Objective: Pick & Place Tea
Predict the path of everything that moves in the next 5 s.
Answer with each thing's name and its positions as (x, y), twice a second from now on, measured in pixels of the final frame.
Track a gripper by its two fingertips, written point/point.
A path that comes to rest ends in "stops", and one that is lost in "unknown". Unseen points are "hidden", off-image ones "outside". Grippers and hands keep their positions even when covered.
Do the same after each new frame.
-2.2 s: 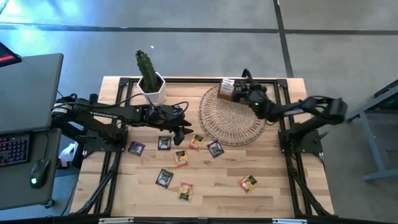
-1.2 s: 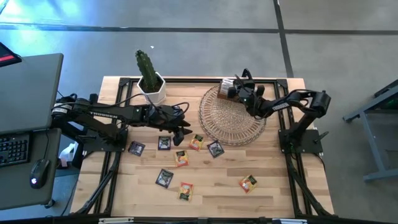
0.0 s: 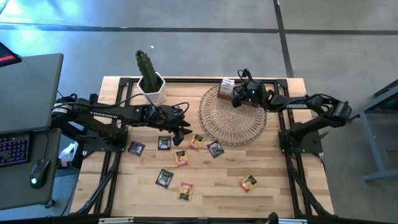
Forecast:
black tea packet: (215, 149) (215, 149) (215, 149) (215, 149) (215, 149) (215, 150) (215, 152) (220, 166) (221, 167) (219, 162) (211, 155)
robot's right gripper: (236, 89)/(236, 89) (239, 86)/(239, 86) (236, 85)/(236, 85) (217, 122)/(217, 119) (215, 157)/(214, 151) (216, 157)/(215, 151) (219, 154)/(218, 154) (224, 172)/(224, 172) (227, 173)/(225, 169) (230, 164)/(226, 159) (211, 149)/(207, 148)

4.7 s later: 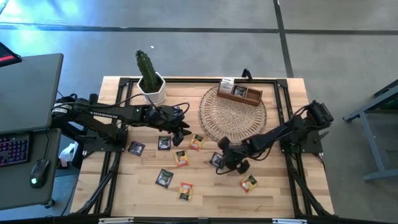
black tea packet: (218, 161) (210, 154) (210, 154) (209, 156) (208, 158) (208, 160) (209, 163) (209, 166) stops
robot's left gripper: (190, 127)/(192, 133) (190, 129)/(193, 134) (196, 139)/(197, 144) (200, 149)/(202, 155) (203, 152)/(205, 157) (203, 155)/(204, 160) (202, 157)/(204, 161) (203, 156)/(205, 161) (203, 158)/(205, 163) (206, 157)/(207, 161) (205, 164)/(206, 168)
robot's right gripper: (227, 158)/(224, 154) (207, 143)/(205, 141) (219, 159)/(219, 153) (216, 157)/(219, 154) (211, 155)/(214, 152) (212, 154)/(212, 154) (210, 155)/(210, 155) (212, 157)/(212, 157) (208, 156)/(208, 156) (214, 166)/(214, 162) (213, 162)/(215, 157)

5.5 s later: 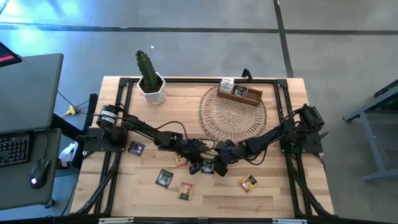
black tea packet: (208, 167) (210, 167) (223, 131) (235, 95) hidden (240, 90) stops
black tea packet: (164, 143) (164, 143) (164, 143) (164, 143) (164, 143) (164, 143) (164, 143) (164, 147) (166, 147) (168, 151) (169, 147)
robot's left gripper: (204, 162)/(205, 166) (203, 159)/(205, 163) (202, 144)/(204, 148) (203, 141)/(204, 145) (203, 141)/(204, 145) (195, 139)/(197, 143) (167, 133)/(170, 137) (161, 141)/(164, 144) (164, 142)/(168, 145) (168, 141)/(171, 145) (164, 148)/(168, 151)
robot's right gripper: (214, 163)/(215, 160) (214, 160)/(214, 160) (235, 112)/(235, 112) (242, 89)/(242, 89) (243, 88)/(243, 88) (243, 89)/(246, 85) (224, 114)/(226, 111) (192, 134)/(193, 128) (177, 134)/(178, 130) (176, 136)/(177, 133) (175, 137)/(177, 134)

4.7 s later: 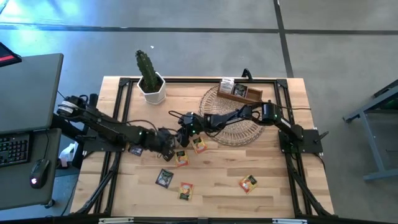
black tea packet: (167, 153) (170, 143) (172, 142) (173, 141) (173, 140) (174, 139) hidden hidden (239, 88) (237, 87) hidden
robot's left gripper: (168, 144)/(171, 148) (163, 149)/(166, 152) (163, 147)/(167, 150) (167, 145)/(171, 148) (160, 139)/(164, 142) (165, 137)/(169, 139) (166, 136)/(170, 139) (164, 136)/(168, 139) (165, 136)/(169, 139) (171, 136)/(174, 139) (171, 137)/(174, 140)
robot's right gripper: (176, 137)/(177, 133) (174, 137)/(176, 134) (174, 137)/(176, 133) (174, 136)/(176, 133) (175, 132)/(177, 129) (175, 135)/(177, 131) (178, 136)/(178, 135) (200, 109)/(200, 108) (247, 89)/(247, 89) (241, 87)/(241, 86) (237, 88)/(238, 87)

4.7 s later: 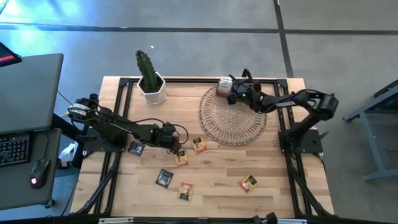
black tea packet: (136, 148) (136, 148) (136, 148) (136, 148) (136, 148) (136, 148) (136, 148) hidden (166, 151) stops
robot's left gripper: (171, 136)/(174, 139) (171, 137)/(174, 140) (171, 137)/(174, 140) (171, 138)/(174, 141) (171, 138)/(174, 141) (169, 138)/(173, 141) (146, 138)/(150, 141) (138, 150)/(142, 152) (163, 151)/(166, 154) (164, 144)/(167, 147) (158, 145)/(163, 146)
robot's right gripper: (237, 86)/(237, 86) (237, 88)/(239, 86) (240, 86)/(243, 84) (243, 92)/(243, 92) (236, 93)/(236, 93) (237, 91)/(237, 91) (218, 115)/(218, 115) (214, 123)/(215, 119) (210, 122)/(212, 117) (205, 133)/(205, 127) (192, 144)/(191, 138)

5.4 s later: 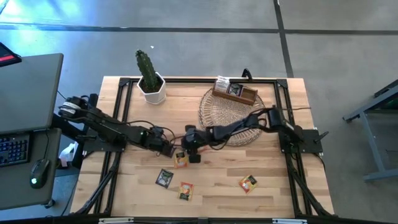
black tea packet: (169, 151) (173, 152) (174, 154) (187, 150) (201, 147) (214, 144) (207, 148) (201, 153) stops
yellow and red tea packet: (180, 160) (181, 165) (182, 166) (184, 166) stops
robot's left gripper: (161, 146)/(165, 148) (170, 150)/(174, 152) (172, 150)/(175, 152) (177, 151)/(177, 151) (194, 132)/(194, 133) (212, 140)/(211, 140) (201, 147)/(201, 147) (198, 151)/(197, 151) (198, 151)/(198, 151) (202, 149)/(202, 149) (202, 149)/(202, 149)
robot's right gripper: (182, 150)/(181, 144) (179, 151)/(178, 146) (182, 154)/(181, 149) (189, 148)/(188, 145) (218, 109)/(218, 108) (223, 127)/(222, 123) (207, 140)/(204, 132) (205, 150)/(201, 145) (205, 149)/(201, 143) (204, 148)/(201, 144) (203, 147)/(203, 147)

